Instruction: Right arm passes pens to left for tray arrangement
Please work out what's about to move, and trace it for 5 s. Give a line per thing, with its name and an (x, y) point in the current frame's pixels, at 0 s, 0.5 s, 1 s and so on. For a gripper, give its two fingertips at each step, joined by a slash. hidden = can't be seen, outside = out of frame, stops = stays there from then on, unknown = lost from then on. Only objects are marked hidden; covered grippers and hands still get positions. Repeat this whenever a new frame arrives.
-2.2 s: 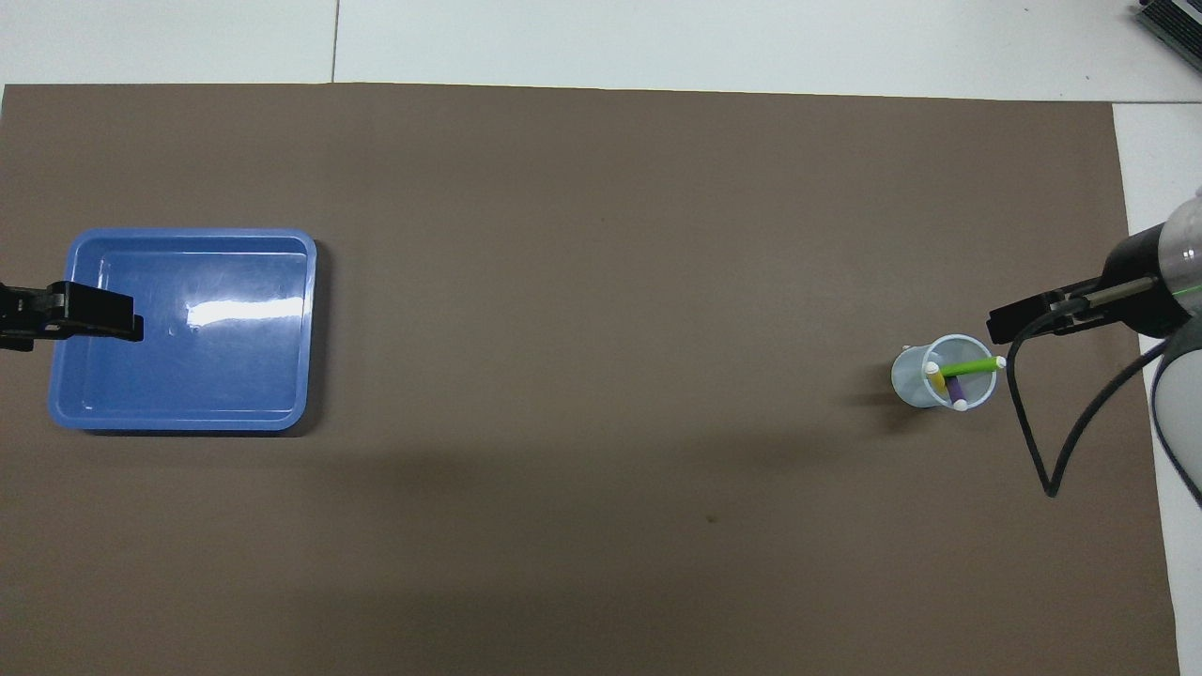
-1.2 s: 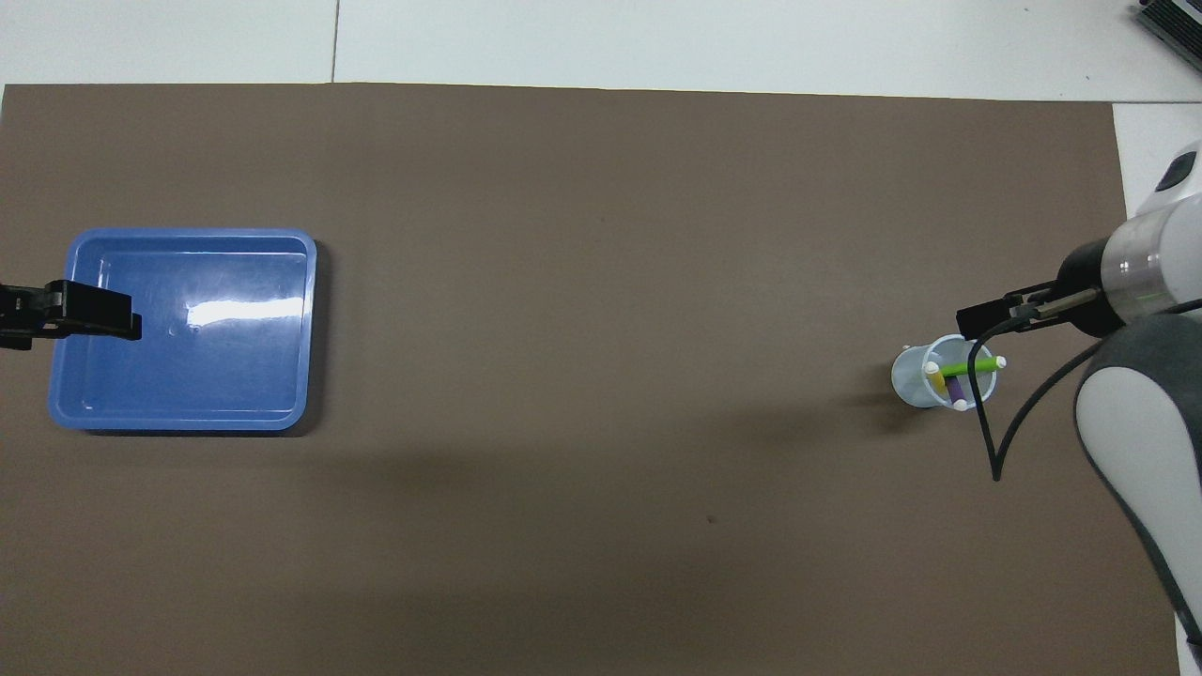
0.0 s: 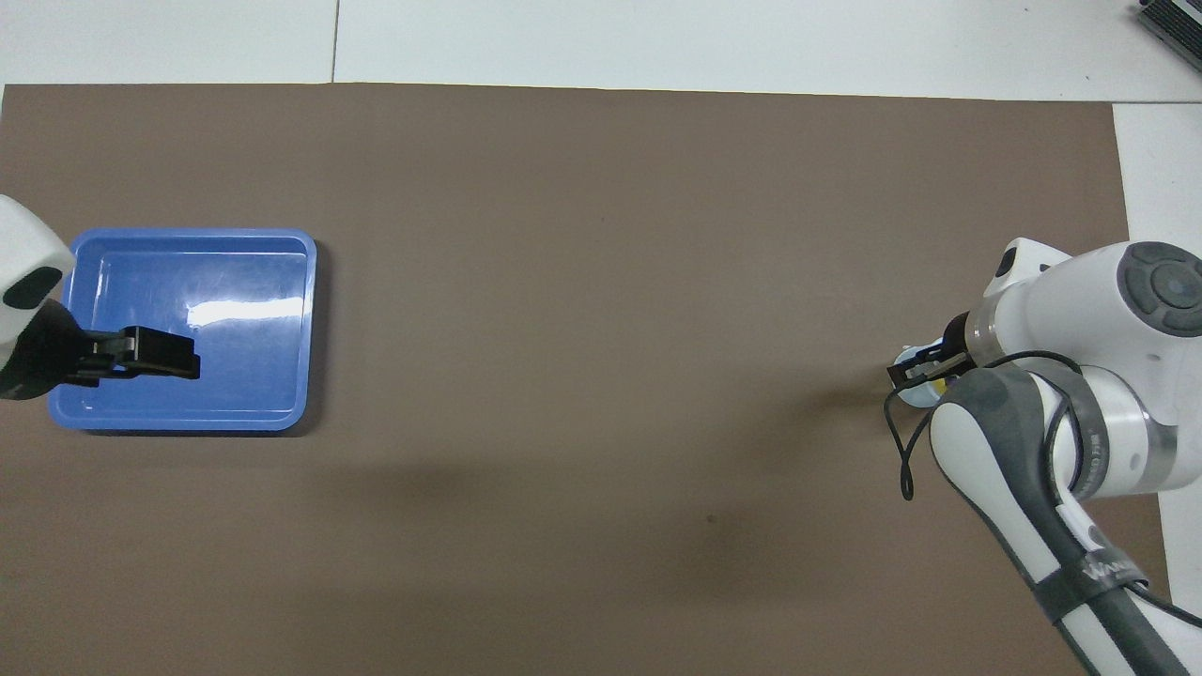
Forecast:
yellow pen: (937, 379) (937, 379) (937, 379) (937, 379) (946, 386) (962, 376) (966, 347) (904, 322) (752, 319) (627, 326) (587, 329)
robot's left gripper: (189, 365)/(93, 374) (282, 389)/(191, 407) (311, 385)/(228, 419) (310, 381)/(229, 419) (312, 381)/(232, 420) (320, 381)/(241, 422) (321, 382)/(243, 425) (342, 364)/(276, 419) (419, 314)/(390, 394) (460, 283)/(475, 372) (518, 281)/(553, 360)
robot's right gripper: (939, 356)/(898, 373) (939, 362)/(906, 376) (938, 363)/(911, 375) (939, 364)/(919, 374) (963, 363)/(951, 370) (981, 359)/(969, 366) (1026, 308)/(1011, 316) (941, 299)/(927, 299) (785, 293)/(773, 285) (648, 324)/(638, 311) (616, 323)/(607, 310)

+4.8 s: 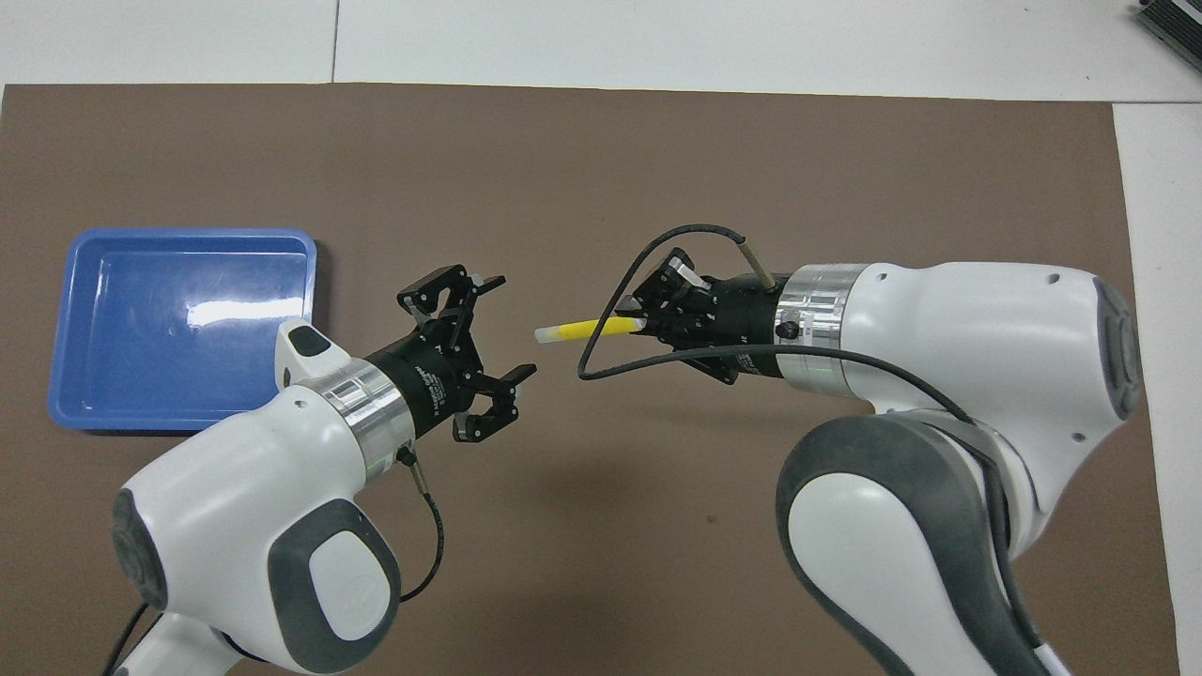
yellow pen: (592, 329) (580, 330) (577, 330) (578, 331) (582, 336) (582, 340) (558, 365) (449, 407) (331, 406) (258, 387) (232, 364)
robot's left gripper: (498, 278)/(527, 360) (537, 286)/(570, 359) (563, 299)/(591, 363) (570, 302)/(591, 351) (576, 314)/(583, 329) (577, 315)/(584, 330) (562, 341)/(562, 356) (460, 389)/(451, 399) (304, 404)/(290, 406) (235, 388)/(221, 388) (243, 357)/(230, 357)
robot's right gripper: (631, 321)/(622, 308) (613, 324)/(604, 310) (615, 323)/(606, 309) (615, 323)/(606, 309) (616, 324)/(607, 311) (626, 330)/(606, 300) (726, 364)/(660, 321) (900, 364)/(819, 369) (1021, 348)/(956, 377) (1020, 339)/(967, 367) (1012, 335)/(965, 358)

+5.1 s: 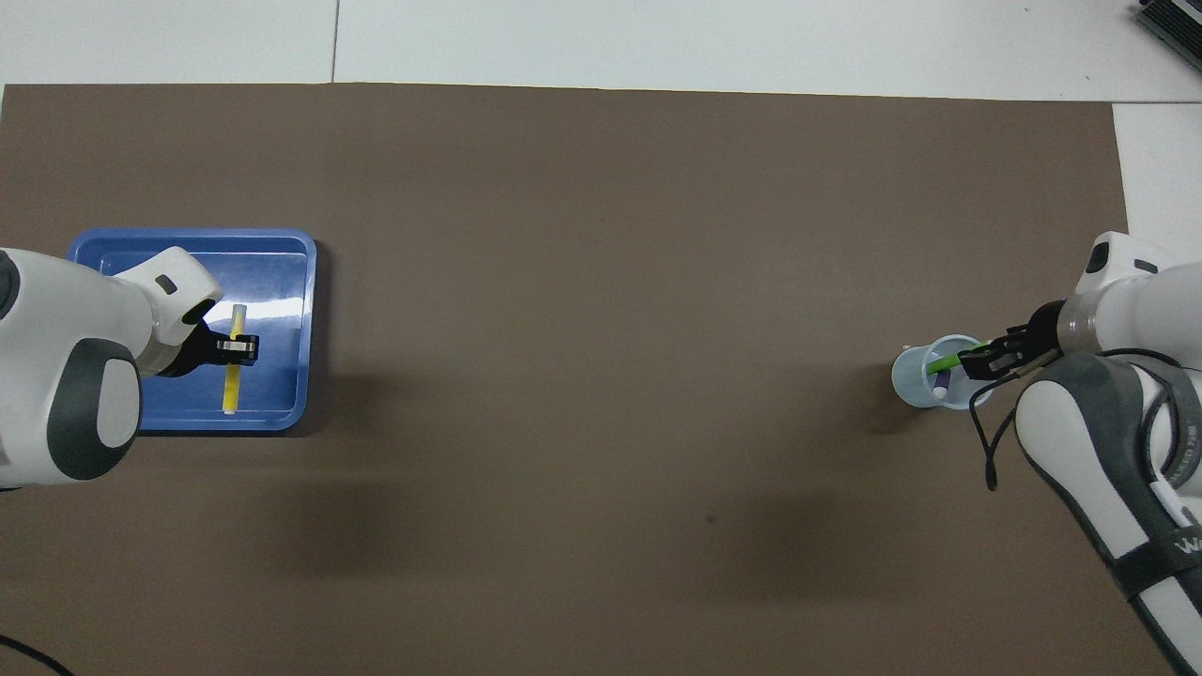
yellow pen: (235, 359) (246, 355) (252, 353) (256, 353) (259, 353) (259, 353) (259, 353) (259, 353) (259, 353) (259, 353) hidden
green pen: (958, 359) (958, 359) (958, 359) (952, 359) (952, 357) (948, 359) (948, 355) (941, 327) (850, 328) (716, 309) (625, 282)
robot's left gripper: (248, 355)/(235, 355) (259, 351)/(246, 351) (264, 349)/(251, 349) (280, 348)/(232, 349) (271, 338)/(222, 340) (267, 318)/(209, 328) (290, 285)/(228, 323) (328, 256)/(285, 323) (366, 216)/(350, 305) (449, 204)/(458, 299) (523, 231)/(547, 320)
robot's right gripper: (1011, 335)/(965, 358) (1008, 338)/(962, 359) (999, 342)/(964, 357) (991, 345)/(970, 354) (990, 342)/(974, 349) (973, 345)/(960, 350) (981, 331)/(968, 335) (983, 299)/(969, 303) (904, 303)/(891, 299) (740, 306)/(729, 296) (657, 285)/(652, 270)

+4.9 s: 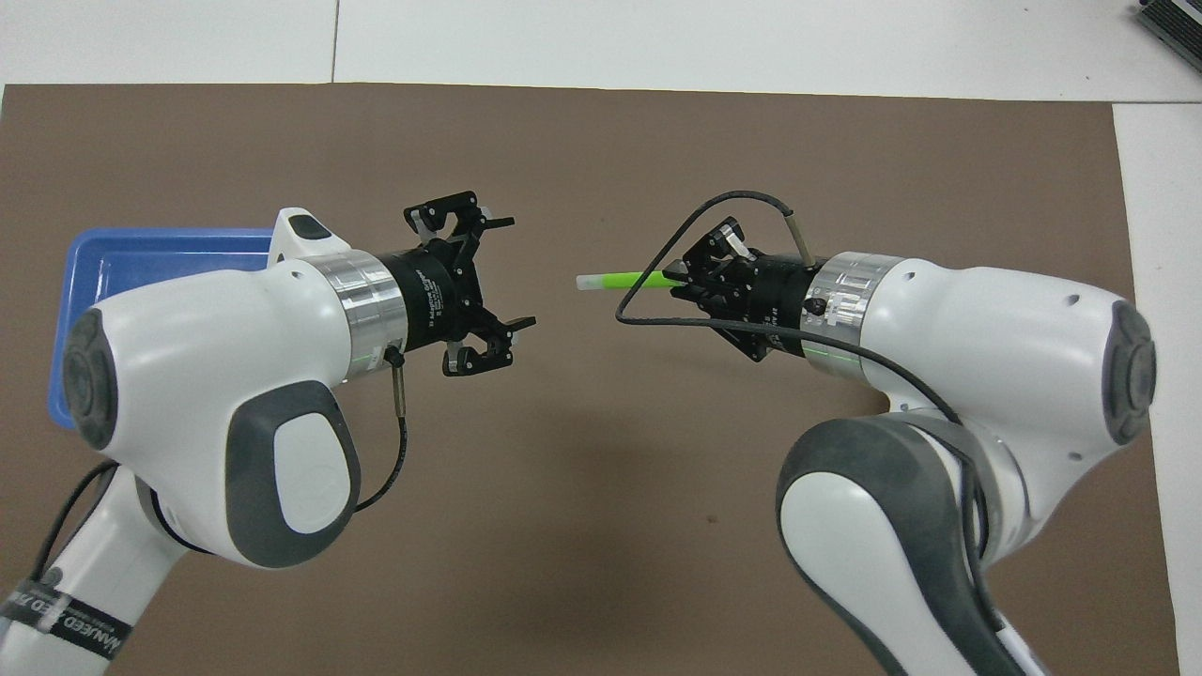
green pen: (631, 282) (605, 284) (605, 284) (605, 284) (613, 291) (616, 293) (602, 301) (514, 338) (360, 366) (199, 370) (144, 359)
robot's left gripper: (509, 224)/(530, 314) (555, 244)/(583, 331) (579, 250)/(607, 330) (597, 257)/(621, 322) (608, 274)/(614, 290) (611, 276)/(616, 292) (605, 283)/(609, 298) (520, 321)/(514, 335) (373, 352)/(360, 361) (201, 363)/(186, 364) (147, 356)/(132, 356)
robot's right gripper: (674, 284)/(668, 270) (646, 293)/(642, 278) (647, 293)/(642, 278) (648, 293)/(643, 278) (651, 293)/(646, 278) (653, 295)/(646, 273) (725, 350)/(679, 290) (879, 358)/(807, 346) (944, 356)/(883, 373) (985, 384)/(940, 392) (957, 394)/(914, 384)

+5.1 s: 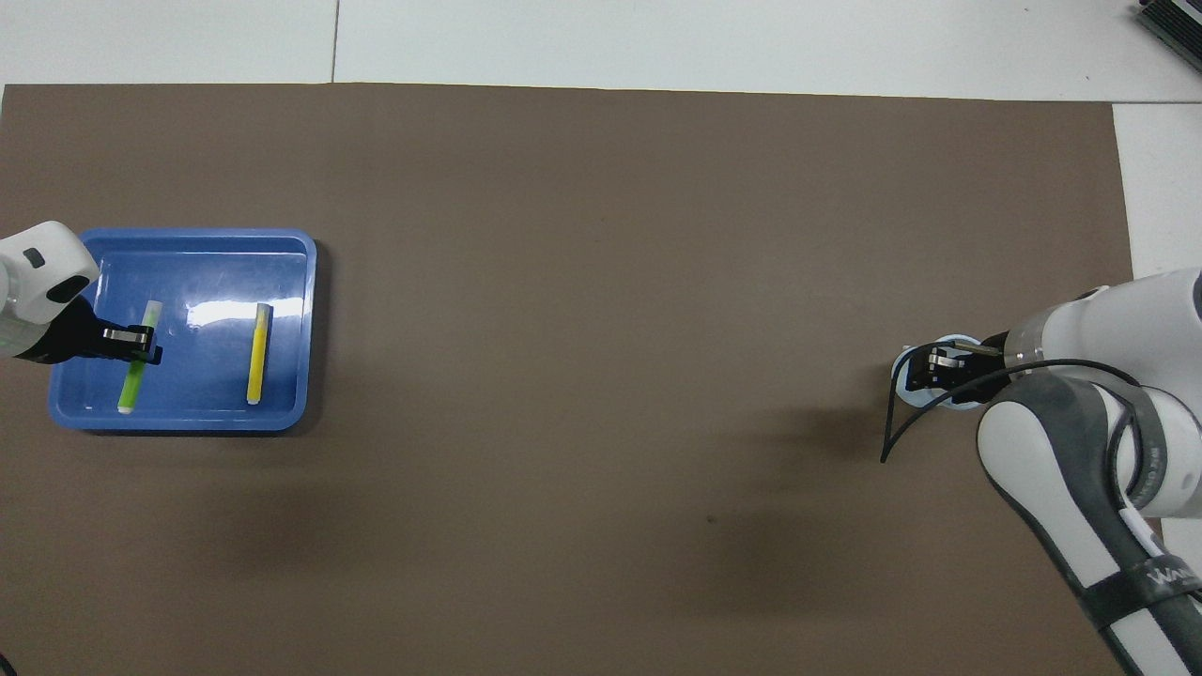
green pen: (139, 357) (169, 350) (181, 351) (188, 353) (188, 353) (188, 353) (188, 353) (188, 353) hidden (188, 353) (188, 353)
purple pen: (943, 379) (943, 379) (943, 378) (954, 371) (964, 360) (892, 360) (766, 362) (673, 346) (637, 336) (633, 323) (633, 325)
robot's left gripper: (152, 355)/(138, 354) (182, 345)/(169, 344) (185, 348)/(172, 348) (199, 348)/(164, 346) (198, 338)/(156, 338) (208, 305)/(166, 319) (294, 257)/(268, 298) (399, 223)/(393, 279) (515, 239)/(523, 298) (586, 272)/(604, 342) (608, 285)/(613, 361)
robot's right gripper: (954, 394)/(910, 382) (955, 395)/(926, 385) (948, 396)/(934, 391) (976, 383)/(962, 382) (1014, 370)/(998, 369) (923, 378)/(907, 379) (800, 370)/(784, 374) (691, 371)/(676, 378) (666, 362)/(650, 367) stops

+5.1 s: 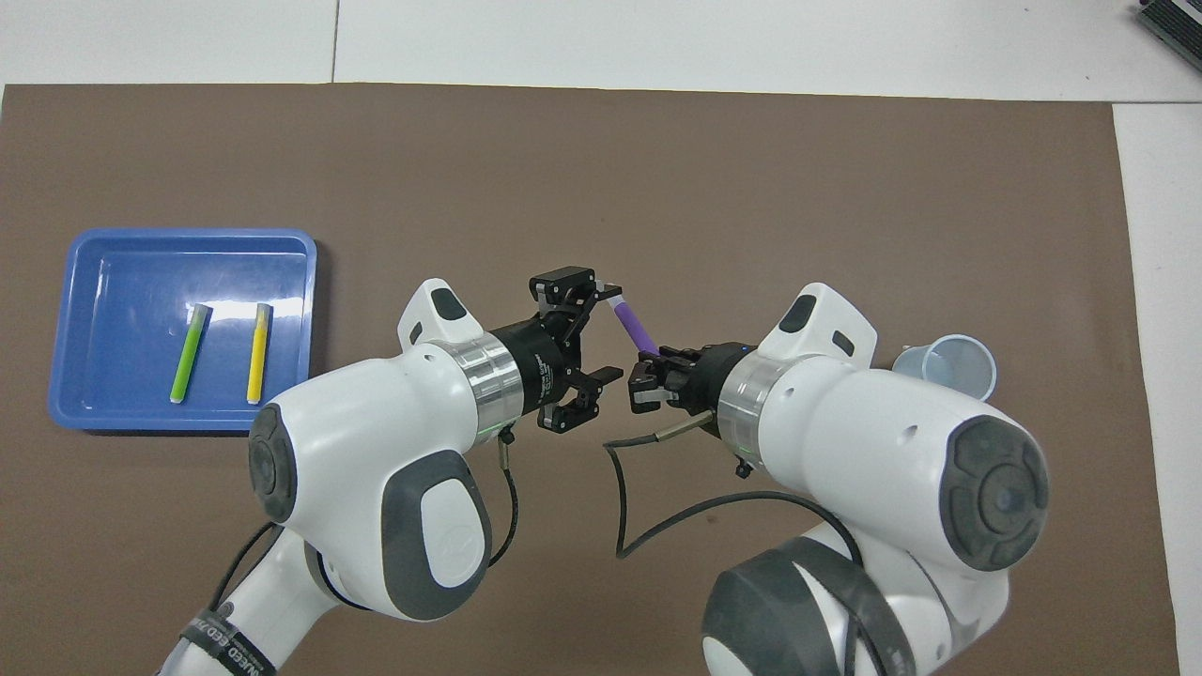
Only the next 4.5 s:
purple pen: (633, 325) (634, 326) (635, 333) (635, 342) (638, 343) (619, 357) (534, 386) (408, 390) (232, 373) (98, 367)
robot's left gripper: (613, 287)/(616, 363) (639, 303)/(644, 378) (644, 313)/(646, 352) (649, 327)/(650, 344) (655, 326)/(656, 342) (633, 331)/(629, 346) (540, 385)/(529, 394) (426, 399)/(412, 403) (260, 373)/(244, 373) (92, 377)/(76, 377)
robot's right gripper: (660, 356)/(645, 360) (661, 356)/(645, 360) (661, 357)/(645, 361) (664, 352)/(648, 356) (686, 355)/(637, 367) (798, 349)/(722, 366) (906, 341)/(831, 356) (1016, 357)/(931, 372) (1055, 326)/(964, 343) (1039, 332)/(951, 349)

